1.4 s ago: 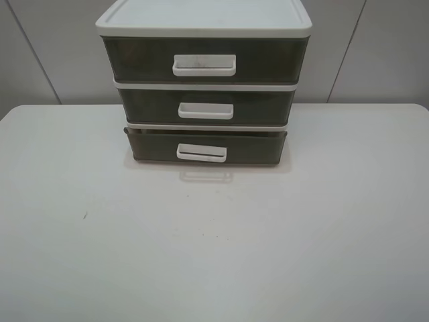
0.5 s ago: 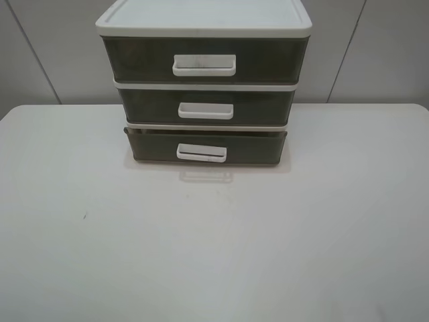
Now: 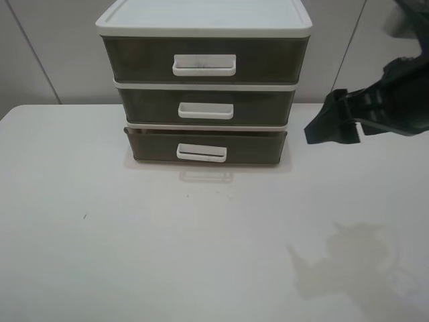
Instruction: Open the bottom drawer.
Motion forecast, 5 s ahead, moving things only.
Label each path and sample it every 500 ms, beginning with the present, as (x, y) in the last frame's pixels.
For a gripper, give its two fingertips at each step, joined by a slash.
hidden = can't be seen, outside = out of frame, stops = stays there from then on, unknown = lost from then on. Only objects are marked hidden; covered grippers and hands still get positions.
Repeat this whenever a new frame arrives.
black robot gripper: (305, 133)/(343, 98) (276, 161)/(294, 117) (246, 190)/(244, 137) (226, 200)/(218, 144) (216, 195)/(210, 140) (216, 194)/(211, 139) (215, 194)/(212, 139) (215, 202)/(210, 145) (218, 200)/(211, 144) (217, 194)/(211, 146) (217, 188)/(212, 149)

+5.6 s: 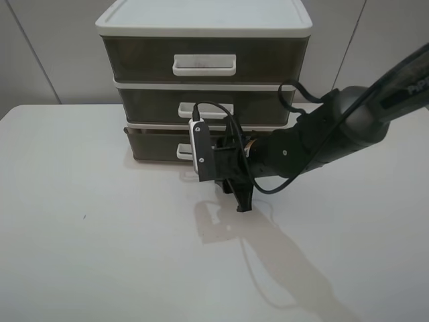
translucent gray drawer with white handle: (206, 136) (206, 136) (206, 136) (206, 137) (206, 140) (206, 149) (205, 160) (205, 167) stops
black robot gripper: (214, 178)/(211, 152) (213, 167)/(211, 156) (212, 162)/(211, 155) (212, 161)/(211, 155) (213, 165)/(213, 160) (216, 178)/(216, 172) (215, 194)/(215, 188) (215, 204)/(214, 198) (210, 214)/(211, 177) (202, 197)/(229, 127) (332, 107)/(381, 79)

